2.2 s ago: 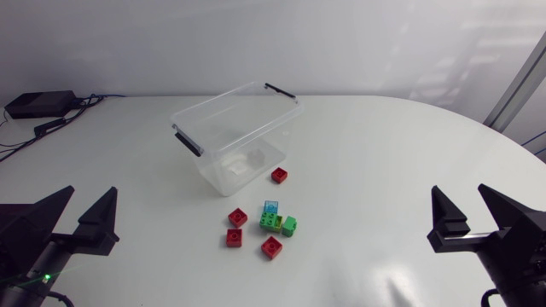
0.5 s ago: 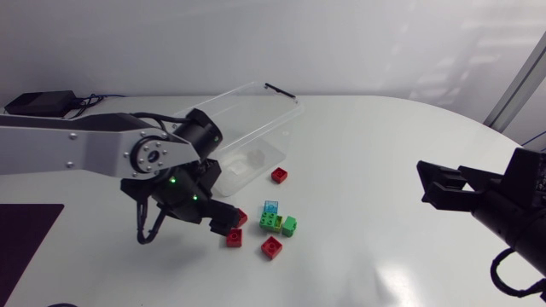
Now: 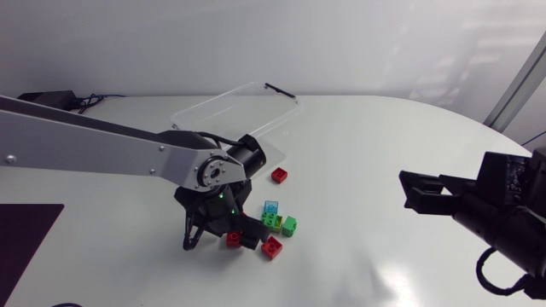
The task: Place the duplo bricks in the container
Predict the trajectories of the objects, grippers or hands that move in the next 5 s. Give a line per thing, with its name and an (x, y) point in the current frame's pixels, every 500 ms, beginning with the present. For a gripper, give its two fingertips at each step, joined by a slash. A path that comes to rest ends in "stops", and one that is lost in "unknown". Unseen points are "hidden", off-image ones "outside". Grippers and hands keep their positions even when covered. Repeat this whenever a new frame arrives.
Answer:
red duplo brick: (234, 238) (228, 223) (223, 208) (218, 193) (219, 186) (220, 180) (221, 174) stops
green duplo brick: (289, 226) (289, 226) (289, 226) (289, 226) (289, 226) (290, 227) (290, 227) (291, 165) (273, 115) (261, 123) (251, 144)
robot's left gripper: (218, 240)/(247, 252) (220, 238)/(243, 246) (221, 242)/(233, 246) (212, 189)/(225, 194) (202, 109)/(216, 112) (192, 109)/(213, 112) (174, 103)/(210, 113) (189, 196)/(214, 224) (210, 214)/(231, 241) (221, 218)/(241, 245) (223, 215)/(243, 240)
robot's right gripper: (397, 174)/(439, 180) (373, 184)/(412, 186) (341, 208)/(379, 198) (307, 240)/(329, 214) (288, 240)/(305, 213) (282, 238)/(299, 212) (290, 237)/(296, 227) (290, 176)/(298, 166) (270, 129)/(280, 121) (249, 108)/(258, 101) (238, 111)/(254, 100)

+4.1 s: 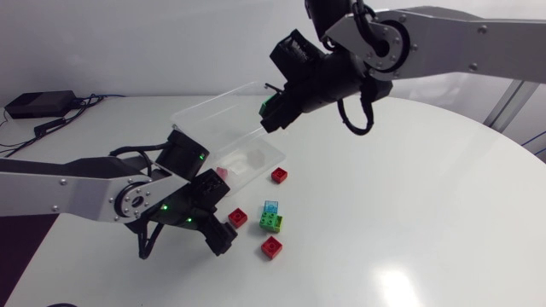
red duplo brick: (237, 217) (237, 216) (237, 215) (237, 214) (221, 173) (205, 131) (208, 113) (215, 130) (222, 159) stops
green duplo brick: (269, 107) (259, 127) (249, 148) (239, 169) stops
green duplo brick: (268, 221) (268, 221) (268, 221) (268, 221) (268, 221) (268, 221) (267, 219) (267, 178) (268, 128) (265, 138) (261, 147)
robot's left gripper: (214, 216)/(235, 243) (222, 217)/(242, 243) (225, 215)/(243, 239) (233, 216)/(241, 226) (215, 186)/(224, 195) (199, 131)/(209, 137) (202, 113)/(213, 117) (202, 118)/(225, 126) (190, 120)/(223, 134) (222, 183)/(249, 206) (243, 218)/(266, 245)
robot's right gripper: (264, 118)/(274, 110) (247, 106)/(256, 100) (238, 115)/(258, 101) (274, 165)/(295, 141) (265, 219)/(281, 189) (264, 238)/(278, 207) (267, 234)/(274, 215) (271, 207)/(276, 195) (264, 127)/(273, 118) (246, 106)/(254, 100) (253, 116)/(276, 100)

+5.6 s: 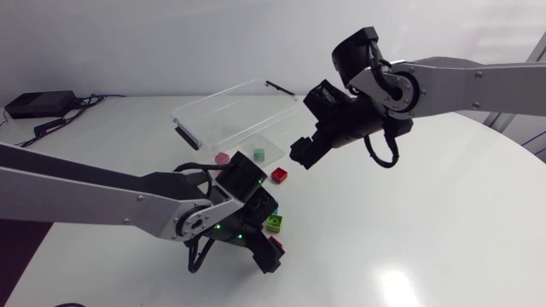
red duplo brick: (271, 247) hidden (266, 246) (251, 208) (225, 132) (225, 136) (232, 161) (235, 171) (235, 171) (235, 171) hidden
lime green duplo brick: (274, 223) (274, 223) (274, 223) (274, 223) hidden hidden hidden (272, 225) (267, 159) (264, 114) hidden
robot's left gripper: (256, 233)/(277, 261) (261, 238)/(279, 259) (260, 244)/(272, 255) (245, 197)/(256, 204) (221, 126)/(232, 130) (215, 121)/(225, 123) (210, 121)/(233, 126) (199, 97)/(228, 103) (174, 105)/(206, 112) (197, 162)/(226, 178) (230, 196)/(256, 215)
robot's right gripper: (290, 159)/(315, 140) (299, 164)/(324, 144) (301, 172)/(326, 153) (289, 215)/(309, 192) (270, 233)/(289, 209) (267, 235)/(285, 210) (272, 236)/(285, 217) (275, 232)/(281, 223) (273, 187)/(281, 179) (254, 110)/(263, 104) (242, 115)/(260, 105)

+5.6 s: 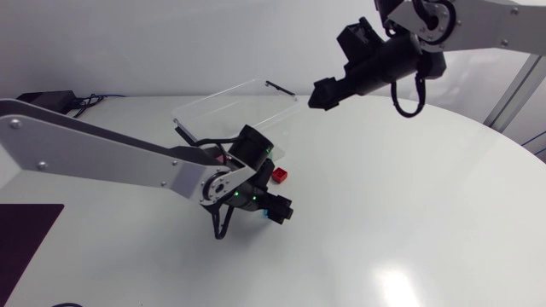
red duplo brick: (279, 175) (279, 175) (279, 175) (279, 175) (279, 175) hidden (279, 177) (280, 179) hidden (248, 157) (241, 158)
translucent blue duplo brick: (270, 209) (270, 209) (270, 209) (263, 154) (233, 113) (221, 103) (237, 135) (258, 149) stops
robot's left gripper: (256, 204)/(282, 217) (260, 206)/(282, 214) (265, 214)/(278, 219) (257, 171)/(270, 175) (221, 117)/(233, 119) (213, 114)/(225, 116) (203, 117)/(229, 120) (170, 90)/(204, 93) (125, 90)/(164, 92) (91, 94)/(134, 97) (77, 112)/(122, 115)
robot's right gripper: (308, 107)/(336, 96) (335, 132)/(363, 122) (334, 156)/(361, 144) (304, 185)/(326, 170) (280, 179)/(301, 163) (275, 184)/(293, 169) (275, 184)/(287, 173) (279, 174)/(286, 168) (260, 106)/(270, 99) (236, 120)/(256, 107) (270, 108)/(301, 89)

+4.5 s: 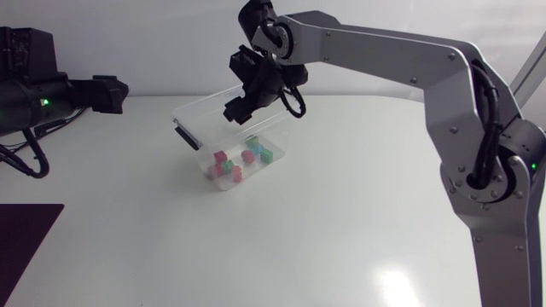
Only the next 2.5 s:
robot's left gripper: (91, 94)/(134, 97) (77, 112)/(122, 115) (47, 126)/(97, 130) (23, 147)/(78, 151) (14, 164)/(71, 167) (32, 176)/(86, 179)
robot's right gripper: (236, 120)/(256, 107) (270, 108)/(301, 89) (361, 132)/(401, 116) (422, 151)/(471, 137) (444, 169)/(498, 156) (446, 177)/(502, 167)

